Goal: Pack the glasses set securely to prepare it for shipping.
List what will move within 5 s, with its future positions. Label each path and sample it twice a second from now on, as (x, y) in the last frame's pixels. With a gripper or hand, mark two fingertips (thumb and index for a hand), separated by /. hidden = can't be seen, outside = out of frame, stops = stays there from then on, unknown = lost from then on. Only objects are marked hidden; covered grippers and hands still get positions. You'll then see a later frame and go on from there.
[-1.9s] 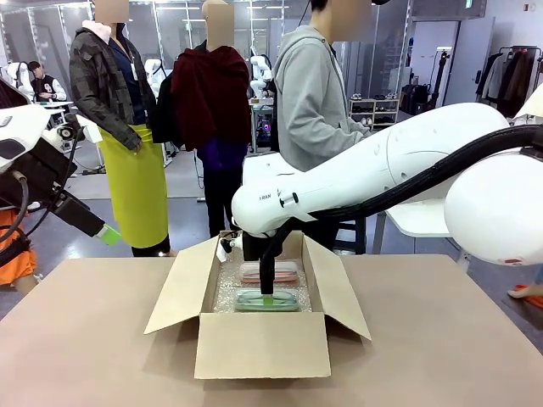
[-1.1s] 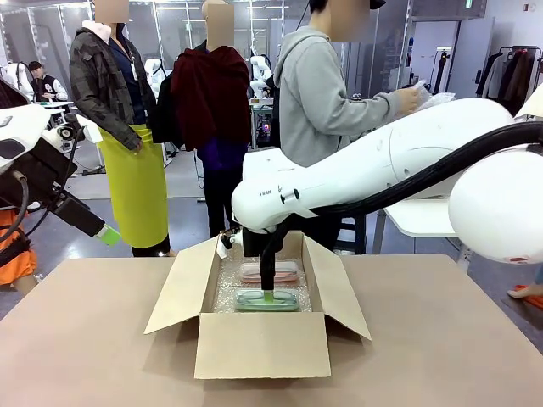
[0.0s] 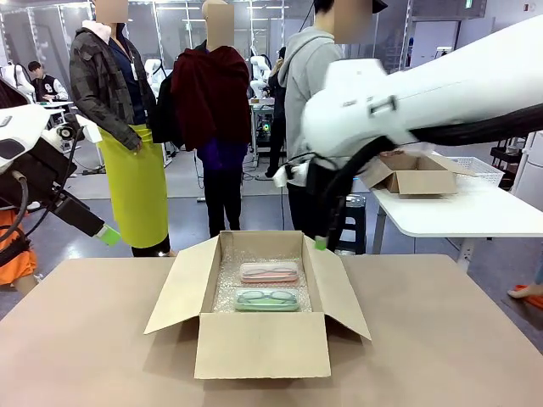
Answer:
hand on the left: (395, 151)/(404, 153) outside (428, 156)/(436, 161) (415, 161)/(420, 167) (405, 165)/(408, 172) (399, 168)/(401, 174) (395, 168)/(398, 175) (406, 167)/(411, 176) (409, 169)/(415, 178) (408, 172)/(413, 180) (407, 173)/(413, 181)
robot's left gripper: (115, 240)/(96, 223) (115, 240)/(96, 223) (115, 240)/(96, 223) (115, 240)/(96, 223) (115, 237)/(94, 222) (113, 224)/(92, 232) (125, 251)/(112, 271) (136, 272)/(124, 294) (138, 271)/(126, 292) (148, 268)/(140, 293) (163, 275)/(157, 300)
robot's right gripper: (326, 230)/(316, 249) (399, 229)/(378, 247) (457, 245)/(426, 259) stops

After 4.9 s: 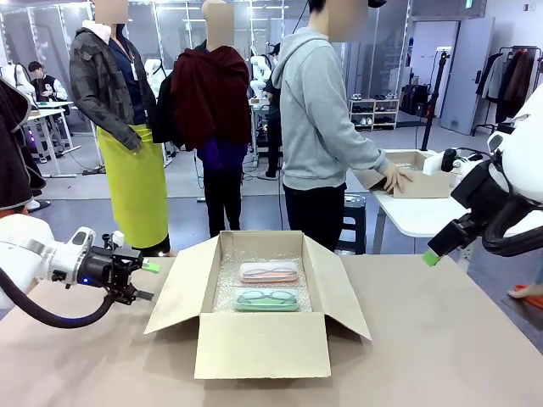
open cardboard box: (260, 304) (260, 304) (260, 303) (260, 302) (260, 302) (260, 301) (239, 301) (166, 302) (121, 303) (95, 303) (87, 303)
green glasses case: (266, 300) (266, 300) (266, 300) (267, 300) (268, 300) (268, 300) (251, 300) (184, 300) (140, 301) (114, 300) (105, 299)
pink glasses case: (269, 272) (269, 272) (269, 272) (270, 272) (270, 272) (271, 272) (255, 272) (194, 271) (152, 273) (127, 273) (119, 272)
open cardboard box: (406, 175) (406, 175) (406, 175) (406, 175) (406, 175) (406, 175) (406, 175) (406, 175) (405, 175) (402, 176) (395, 176)
hand on the left: (407, 173)/(413, 181) (407, 173)/(413, 181) (407, 173)/(413, 181) (407, 173)/(413, 181) (407, 173)/(413, 181) (407, 173)/(413, 181) (407, 173)/(413, 181) (407, 173)/(413, 181) (405, 174)/(410, 182) (386, 175)/(389, 187) (359, 176)/(356, 192)
robot's left gripper: (160, 273)/(153, 298) (173, 276)/(169, 302) (173, 281)/(173, 287) (166, 274)/(167, 280) (168, 279)/(168, 280) (168, 279)/(168, 280) (151, 277)/(151, 278) (79, 270)/(79, 271) (18, 275)/(18, 276) outside outside

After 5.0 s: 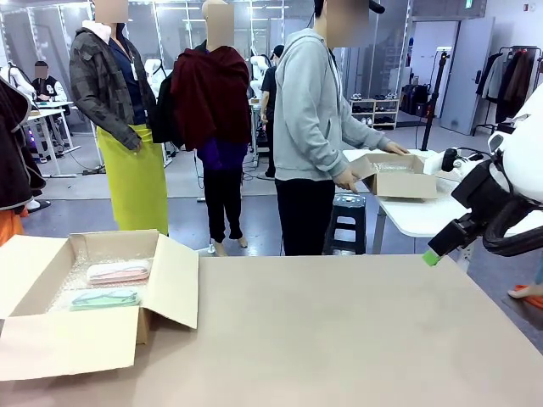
open cardboard box: (395, 176) (396, 176) (403, 166) (347, 228) (296, 281) (274, 300) (269, 304) stops
clear bubble wrap sheet: (394, 172) (389, 172) hidden hidden (288, 268) (271, 282) stops
hand on the left: (359, 176)/(356, 192) (361, 171)/(359, 180) (367, 167)/(371, 179) (292, 182)/(287, 191) (227, 207)/(227, 214) (207, 229)/(216, 231) (223, 234)/(228, 235) (266, 231)/(264, 236) (307, 226)/(308, 232) (330, 217)/(338, 218) (333, 217)/(341, 216)
hand on the right: (401, 154)/(409, 153) (401, 161)/(406, 158) (411, 152)/(416, 150) (370, 192)/(375, 189) (326, 223)/(334, 222) (308, 229)/(317, 233) (316, 223)/(325, 229) (336, 212)/(343, 215) (345, 197)/(350, 199) outside outside
robot's left gripper: outside outside outside outside outside outside (26, 207)/(17, 189) (40, 219)/(35, 196) stops

